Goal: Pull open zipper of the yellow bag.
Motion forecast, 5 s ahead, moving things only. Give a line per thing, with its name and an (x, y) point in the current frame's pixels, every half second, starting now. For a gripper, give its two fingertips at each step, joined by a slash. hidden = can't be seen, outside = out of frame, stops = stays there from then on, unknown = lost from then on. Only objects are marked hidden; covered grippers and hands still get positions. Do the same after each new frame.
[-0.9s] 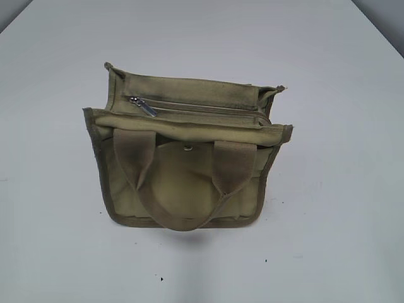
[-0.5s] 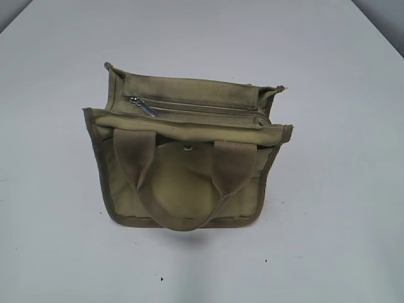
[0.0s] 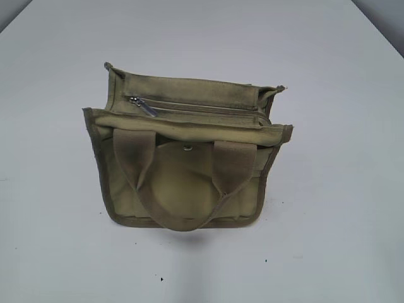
robot's left gripper: outside outside outside (53, 83)/(69, 71) (123, 94)/(138, 84) (138, 89)/(147, 82) (144, 78)/(146, 77) (145, 80)/(147, 79) stops
robot's right gripper: outside outside outside (370, 136)/outside (251, 88)/(277, 60) (152, 85)/(172, 52) (136, 104)/(151, 73) (148, 106)/(157, 85) (153, 101)/(165, 80) (151, 112)/(164, 92) (153, 118)/(157, 112)

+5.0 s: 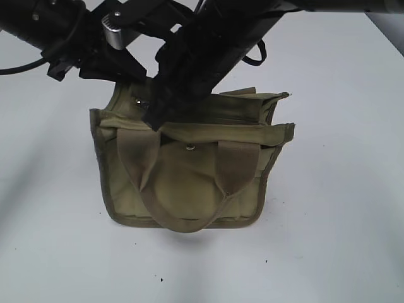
robot's left gripper: (147, 82)/(148, 81) (151, 82)/(152, 81) (151, 80)/(152, 79) (149, 82)/(152, 79) (54, 45)/(79, 40) outside stops
robot's right gripper: (153, 118)/(157, 112) (190, 122)/(190, 122) (301, 109)/(301, 109) (308, 105)/(314, 103) (346, 134)/(386, 119) outside outside stops

